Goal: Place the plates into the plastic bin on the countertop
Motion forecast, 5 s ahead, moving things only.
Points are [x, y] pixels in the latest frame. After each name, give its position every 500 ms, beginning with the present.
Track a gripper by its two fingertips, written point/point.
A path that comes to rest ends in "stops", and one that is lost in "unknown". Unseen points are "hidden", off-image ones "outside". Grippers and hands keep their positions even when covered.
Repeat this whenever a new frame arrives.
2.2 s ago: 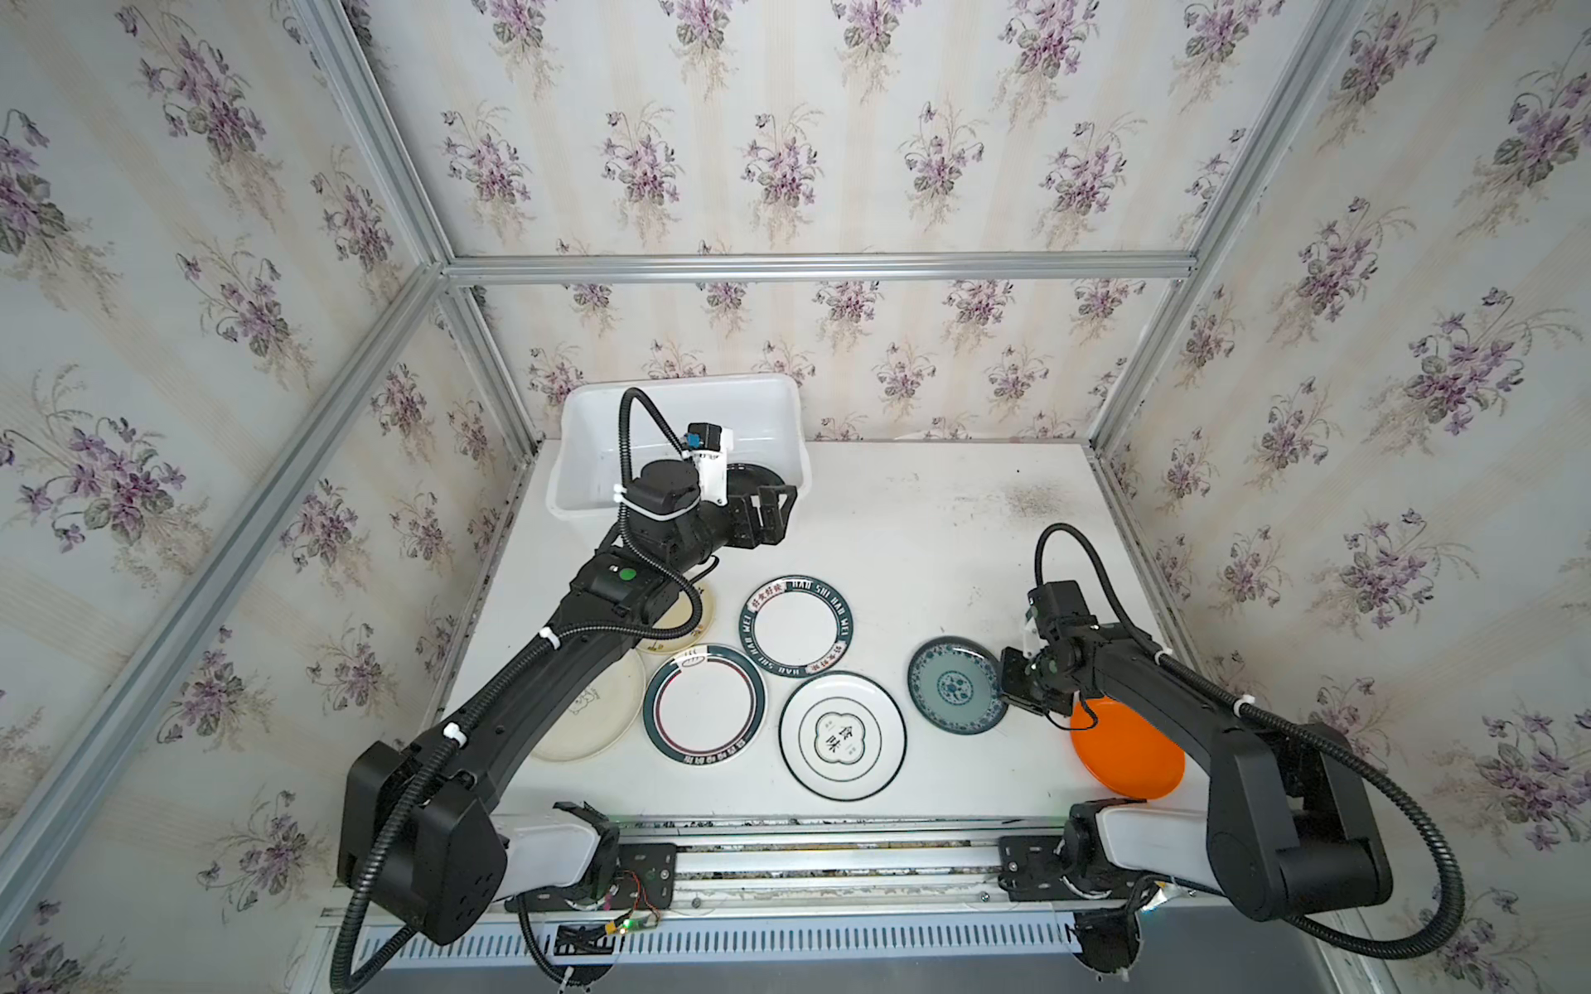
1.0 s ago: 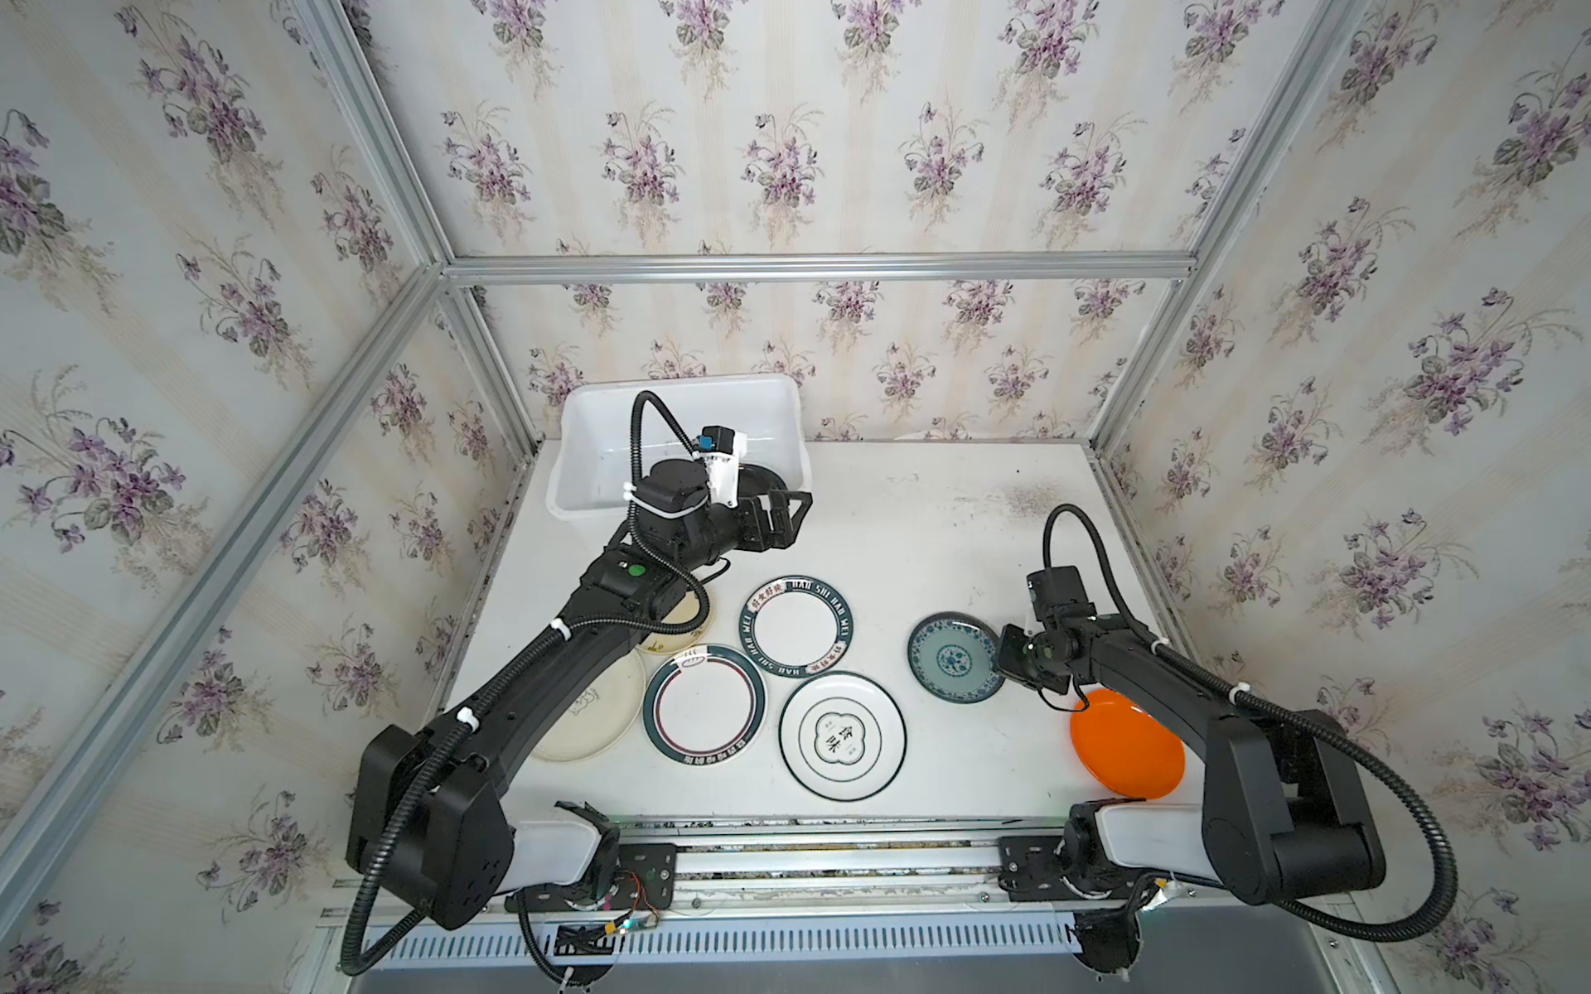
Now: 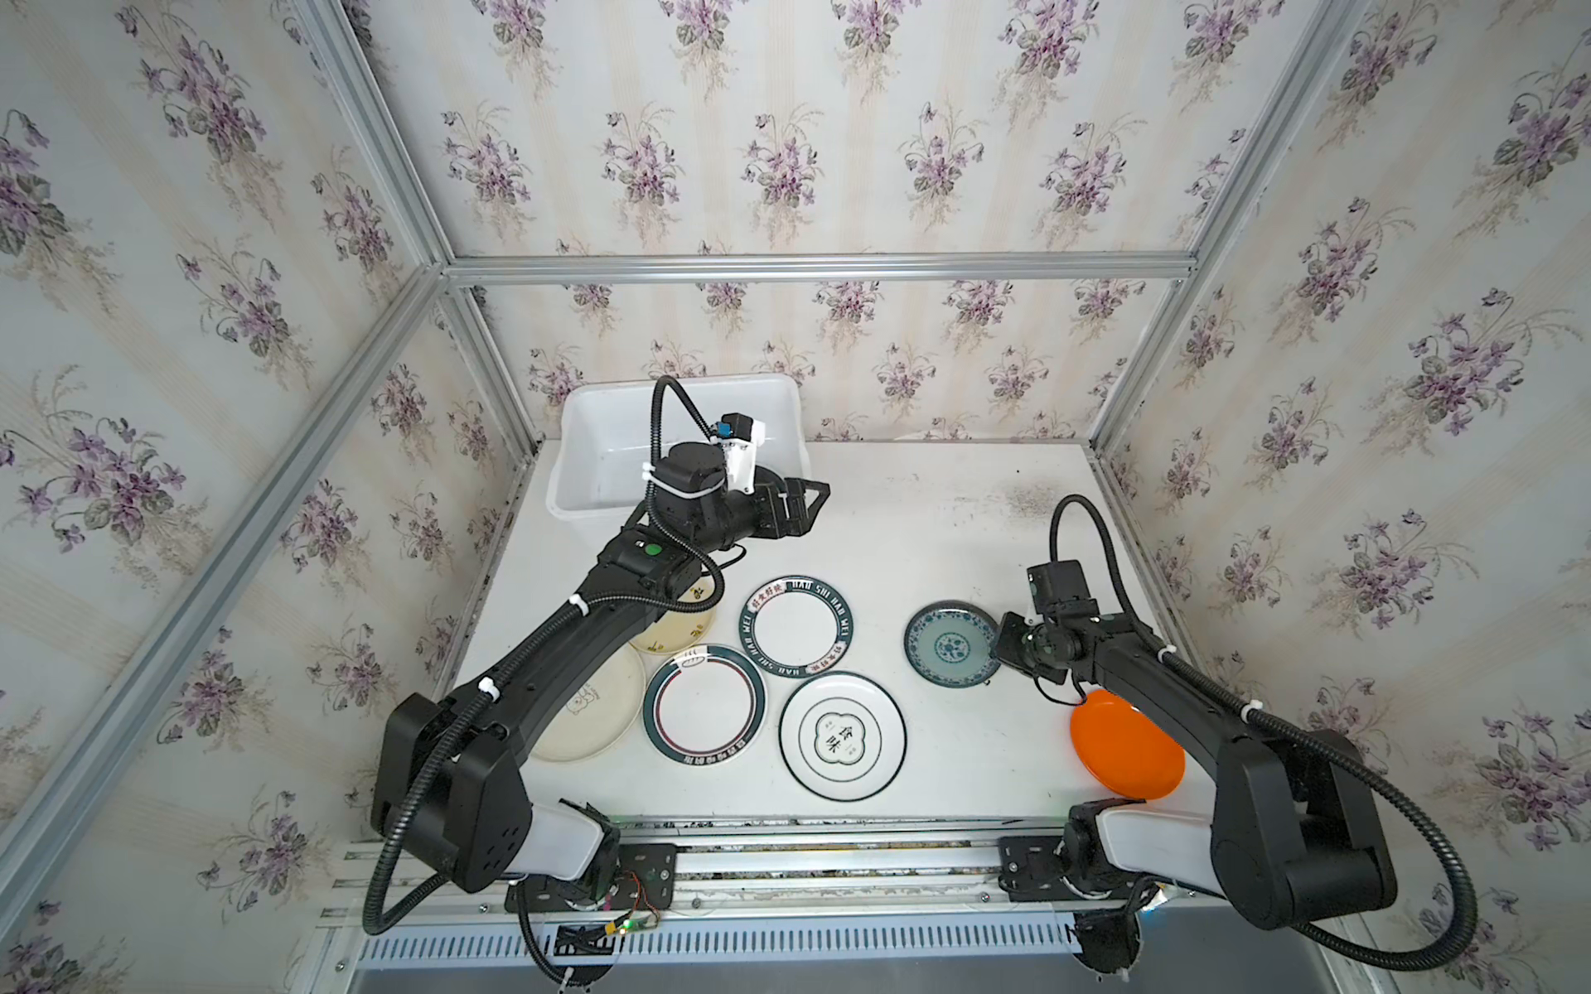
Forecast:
teal patterned plate: [952, 644] [940, 627] [935, 600] [935, 580] [935, 571] [932, 562] [925, 551] [875, 505] [791, 453] [737, 439] [725, 451]
robot's left gripper: [776, 489]/[827, 489] [787, 498]/[837, 498] [789, 504]/[839, 503] [827, 527]/[858, 527] [870, 543]/[889, 543] [893, 552]/[902, 553] [897, 545]/[900, 545] [843, 490]/[846, 490] [744, 446]/[747, 445] [696, 429]/[699, 427] [693, 446]/[696, 445]
robot's right gripper: [1002, 646]/[1004, 647] [984, 619]/[986, 620] [987, 602]/[988, 603] [988, 586]/[989, 587] [988, 580]/[989, 581] [986, 579]/[987, 580] [980, 571]/[990, 582] [966, 567]/[994, 591] [931, 546]/[963, 567] [930, 537]/[961, 559] [937, 538]/[976, 559]

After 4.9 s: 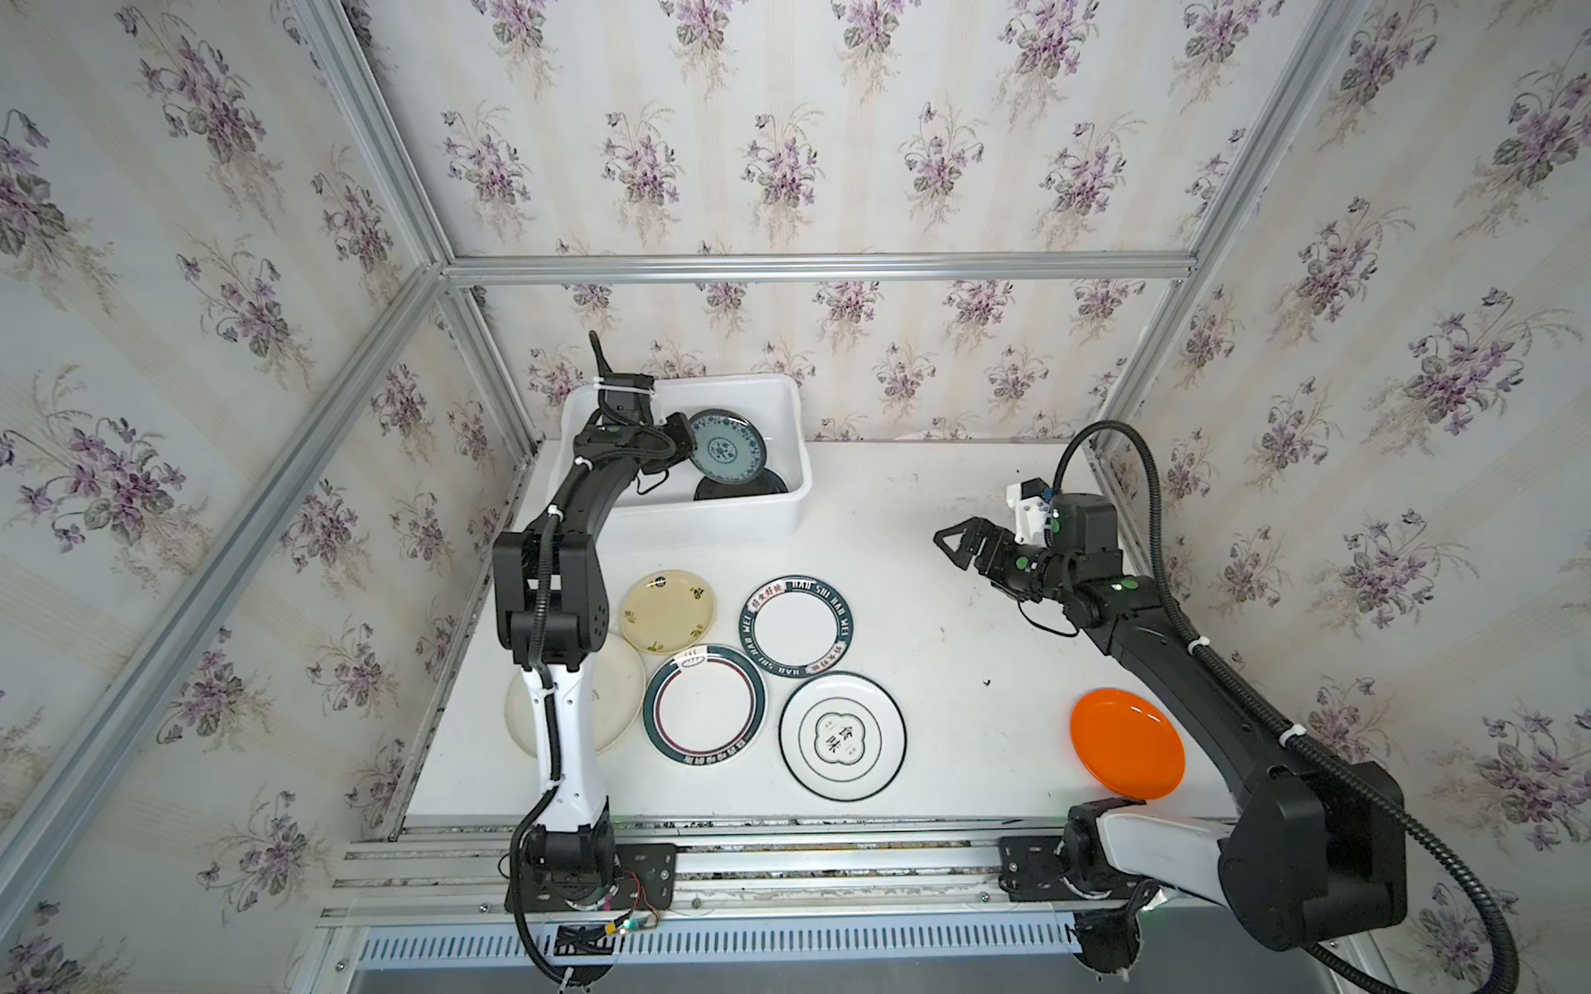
teal patterned plate: [723, 447] [733, 471] [740, 487] stops
orange plate: [1126, 743] [1126, 743] [1126, 743] [1126, 743] [1126, 743] [1126, 743] [1125, 742] [1122, 736] [1094, 703] [1054, 689] [1049, 688]
robot's left gripper: [693, 442]/[696, 441] [710, 464]/[713, 463] [698, 474]/[733, 462] [689, 449]/[739, 437] [684, 460]/[738, 450] [709, 512]/[760, 503] [752, 542]/[803, 541] stops
robot's right gripper: [937, 536]/[974, 557] [937, 543]/[978, 566] [938, 544]/[979, 568] [988, 566]/[1040, 589] [1034, 605]/[1098, 631] [1039, 637]/[1100, 670] [1031, 656]/[1091, 688] [1022, 664]/[1080, 698] [999, 647]/[1049, 682] [977, 619]/[1021, 651] [1017, 597]/[1065, 628]

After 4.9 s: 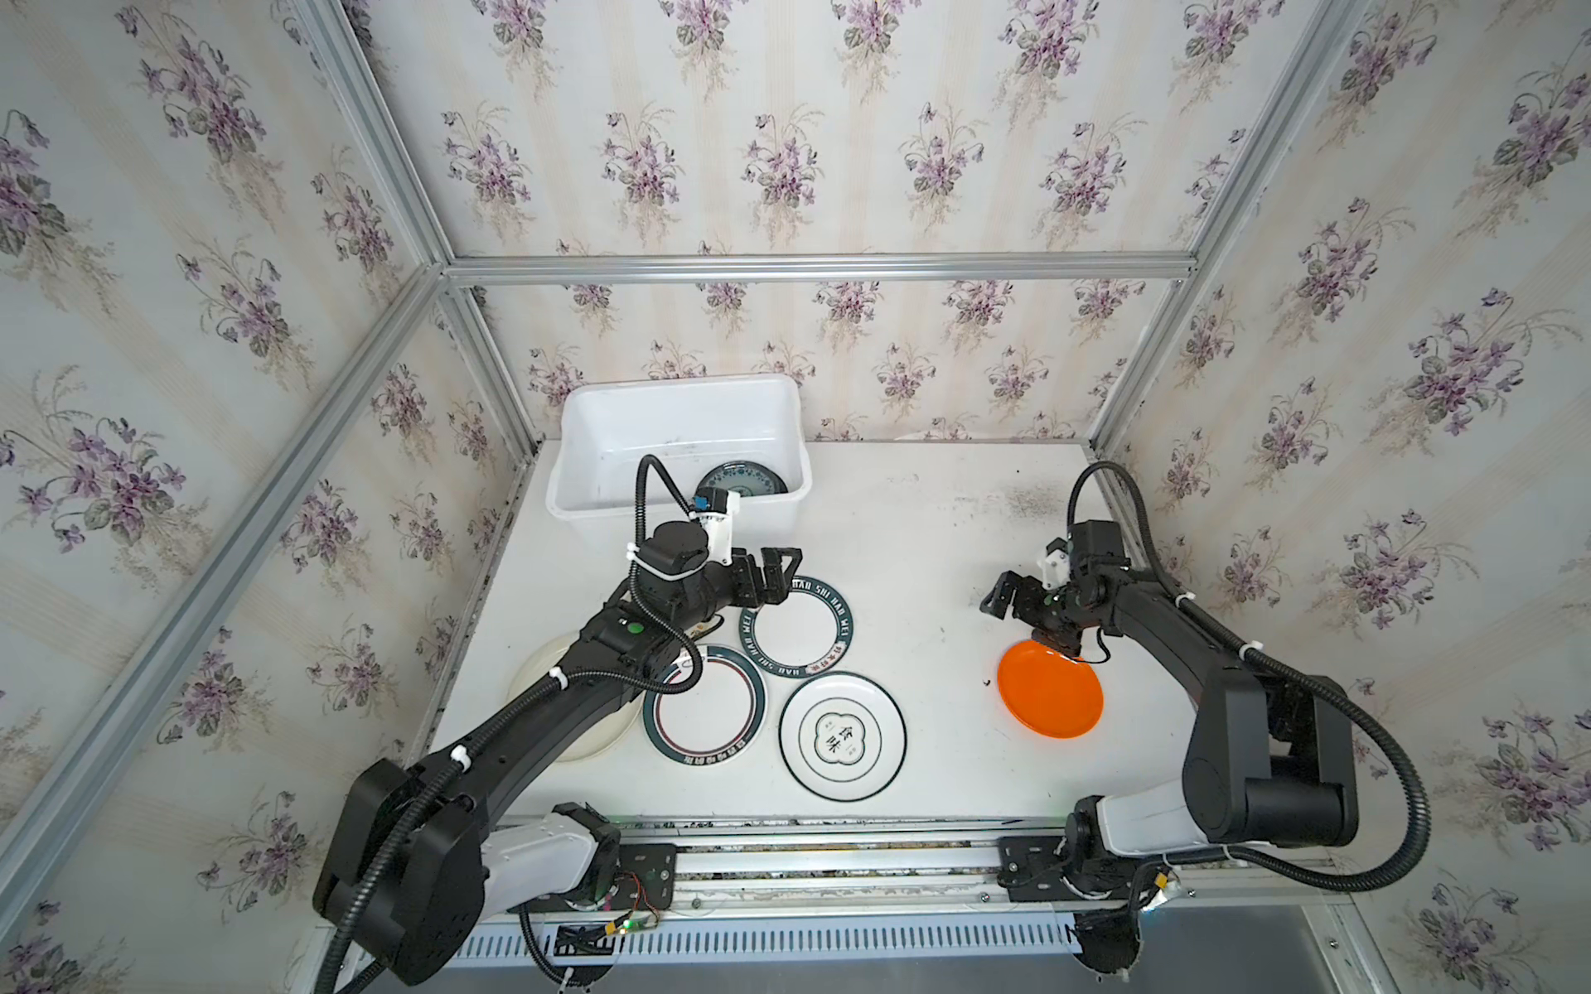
orange plate: [1049, 688] [1049, 688] [1049, 688] [1025, 670] [1014, 643] [1014, 626] [979, 596] [930, 564] [902, 564] [895, 566] [890, 556]
robot's left gripper: [748, 553]/[800, 555] [752, 553]/[802, 561] [752, 558]/[801, 568] [752, 561]/[801, 570] [753, 563]/[803, 571] [766, 565]/[814, 570] [792, 575]/[836, 575] [834, 561]/[868, 561] [854, 555]/[877, 554] [862, 555]/[871, 555] [869, 548]/[873, 548]
robot's right gripper: [986, 601]/[1034, 629] [1057, 626]/[1105, 665] [1056, 670]/[1101, 708] [1062, 683]/[1071, 692] [1060, 672]/[1062, 674] [1054, 650]/[1056, 652] [1018, 621]/[1020, 623] [971, 587]/[972, 588] [943, 585]/[945, 587] stops

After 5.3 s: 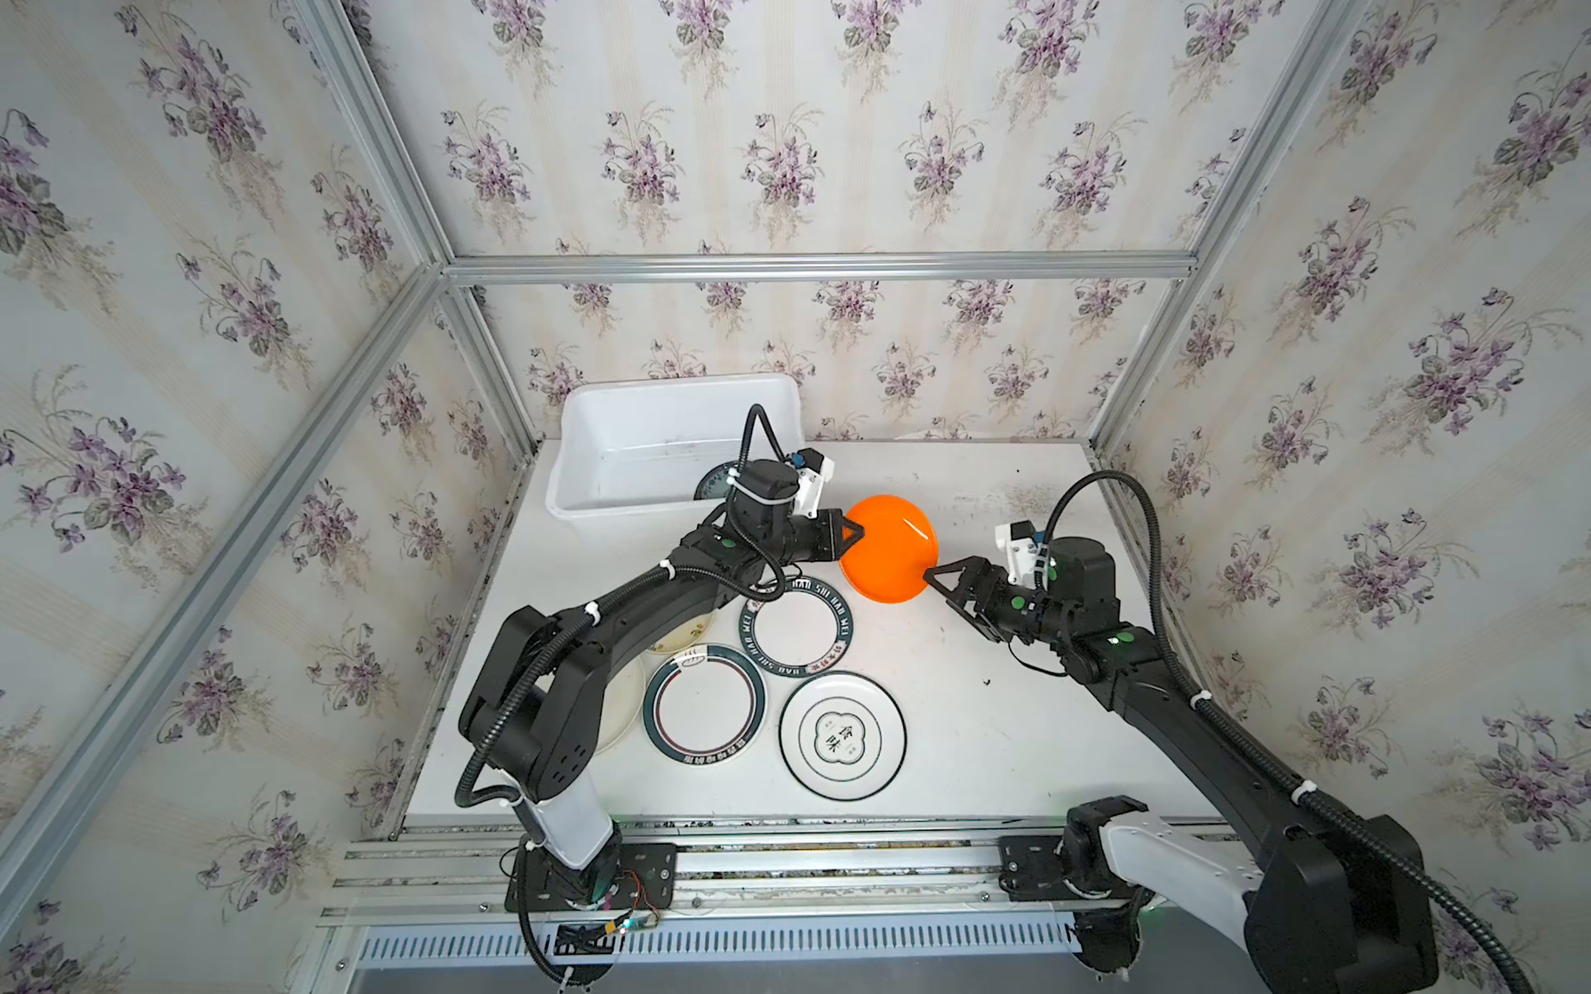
orange plate: [887, 549] [803, 460] [746, 411] [728, 407] [729, 433] [732, 463] [736, 475] stops
robot's left gripper: [859, 532]/[863, 532] [773, 450]/[777, 449] [714, 395]/[718, 394] [702, 402]/[706, 400] [704, 423]/[708, 421] [710, 457]/[714, 456] [714, 470]/[718, 468] [715, 474]/[721, 472] [704, 479]/[735, 467] [696, 467]/[742, 453] [686, 461]/[736, 449]
robot's right gripper: [925, 575]/[946, 596] [930, 595]/[961, 607] [934, 587]/[970, 590] [934, 585]/[971, 588] [934, 587]/[970, 591] [932, 590]/[968, 596] [931, 592]/[967, 599] [930, 594]/[967, 601] [932, 600]/[969, 607] stops

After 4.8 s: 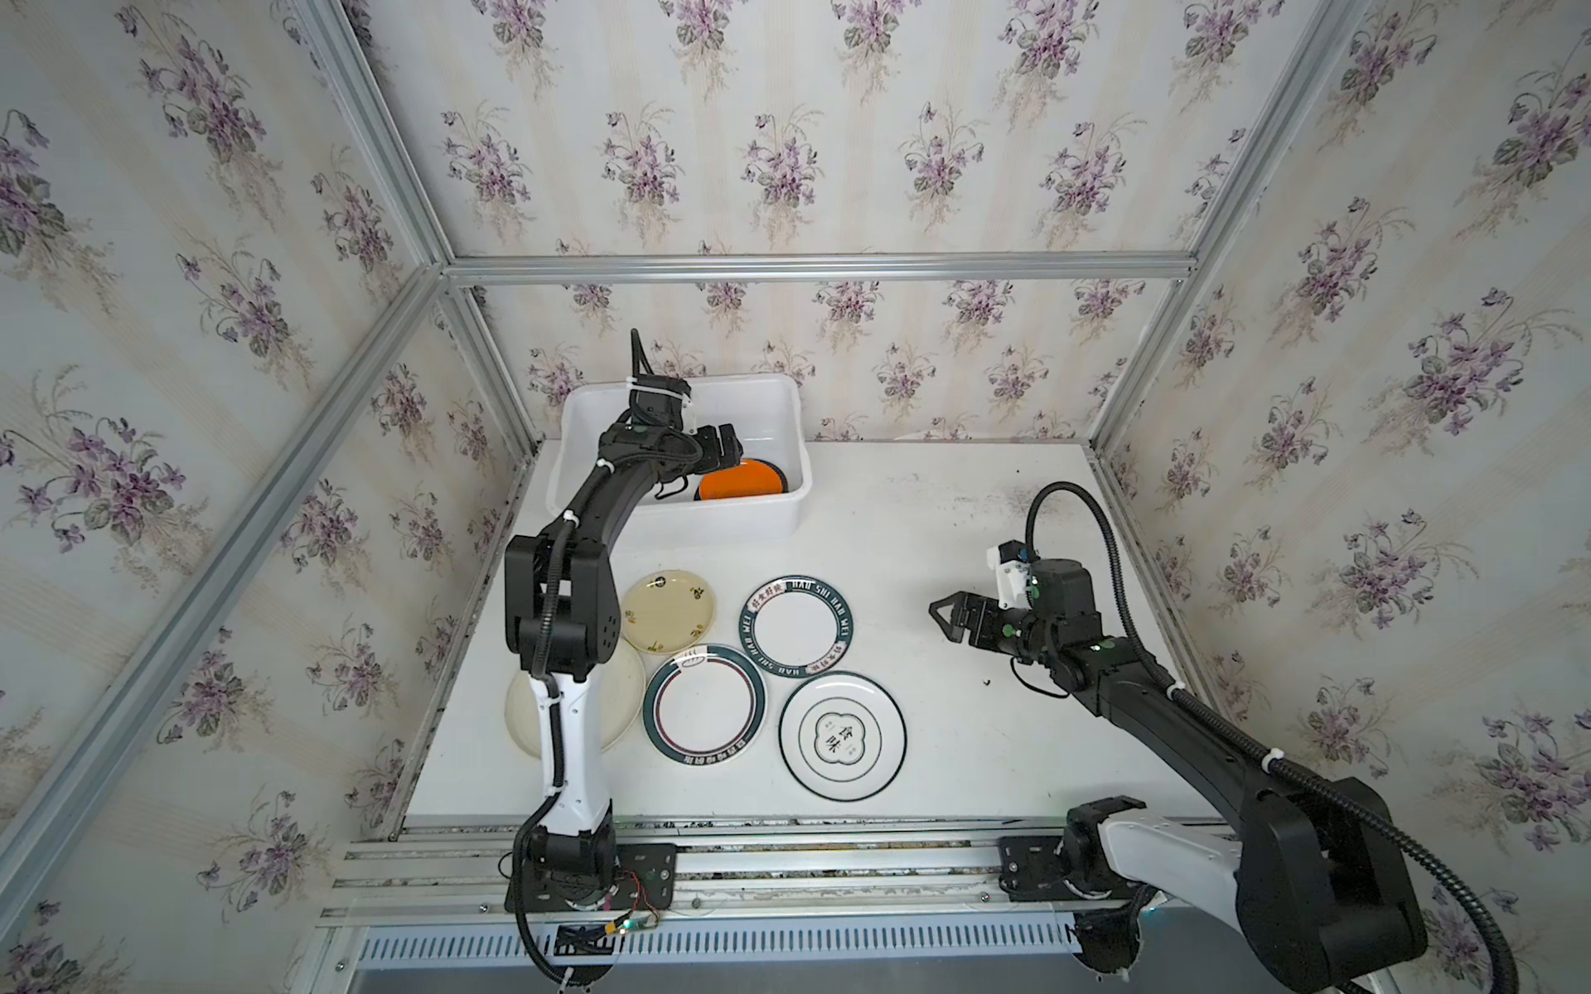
white plate with thin dark rim: [843, 736] [843, 736] [843, 736] [843, 736] [843, 736] [843, 736] [843, 736] [829, 738] [837, 730] [862, 720] [882, 704]
robot's left gripper: [693, 462]/[741, 449] [681, 465]/[734, 454] [676, 480]/[736, 471] [680, 524]/[740, 517] [679, 551]/[739, 545] [687, 558]/[745, 552] stops
robot's right gripper: [930, 605]/[968, 613] [917, 632]/[951, 641] [904, 649]/[934, 660] [897, 663]/[919, 674] [894, 683]/[914, 690] [892, 703]/[908, 707] [888, 720]/[901, 723] [877, 725]/[879, 726] [886, 717]/[887, 717] [911, 712]/[913, 713] [931, 701]/[933, 701]

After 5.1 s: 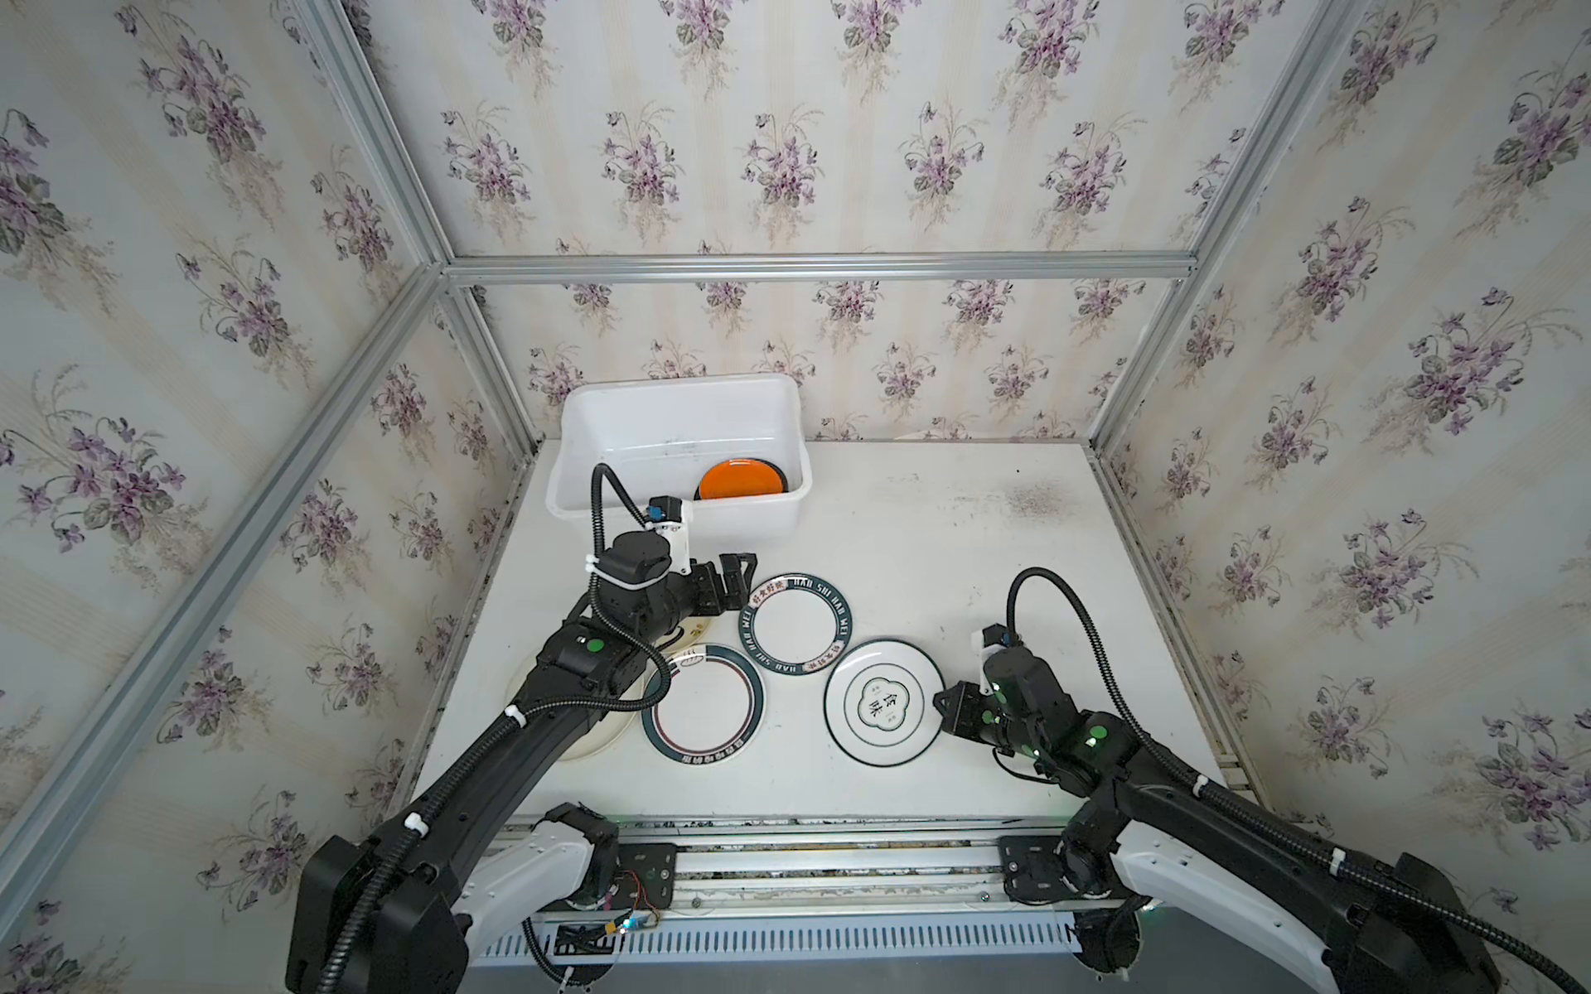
white plate with thin dark rim: [885, 701] [905, 661] [894, 600] [884, 574] [877, 561] [881, 556] [869, 540] [818, 510] [767, 475] [745, 437] [743, 437]
robot's left gripper: [698, 563]/[754, 560] [707, 565]/[762, 561] [750, 573]/[802, 573] [787, 576]/[832, 576] [823, 575]/[844, 575] [842, 552]/[844, 551] [845, 541]/[847, 541] [781, 509]/[785, 509] [729, 481]/[732, 480] [706, 434]/[709, 432] [718, 444]/[721, 443]
robot's right gripper: [933, 697]/[935, 698] [952, 659]/[954, 660] [945, 603]/[946, 604] [934, 578]/[935, 579] [926, 569]/[928, 570] [924, 568]/[926, 570] [906, 559]/[931, 577] [900, 555]/[932, 574] [898, 556]/[929, 573] [903, 563]/[934, 578] [905, 570]/[938, 585]

